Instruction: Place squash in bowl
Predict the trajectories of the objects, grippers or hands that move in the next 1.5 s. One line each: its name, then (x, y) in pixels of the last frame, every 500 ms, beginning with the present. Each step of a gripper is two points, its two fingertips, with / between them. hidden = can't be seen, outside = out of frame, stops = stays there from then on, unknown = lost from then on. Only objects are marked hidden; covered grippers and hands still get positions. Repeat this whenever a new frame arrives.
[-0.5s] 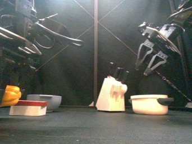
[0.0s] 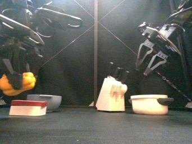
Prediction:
yellow-orange squash: (17, 84) (36, 71) (40, 81) (43, 98)
left gripper: (18, 89)/(26, 84) (42, 72)/(44, 69) (46, 81)/(47, 78) (44, 85)/(48, 82)

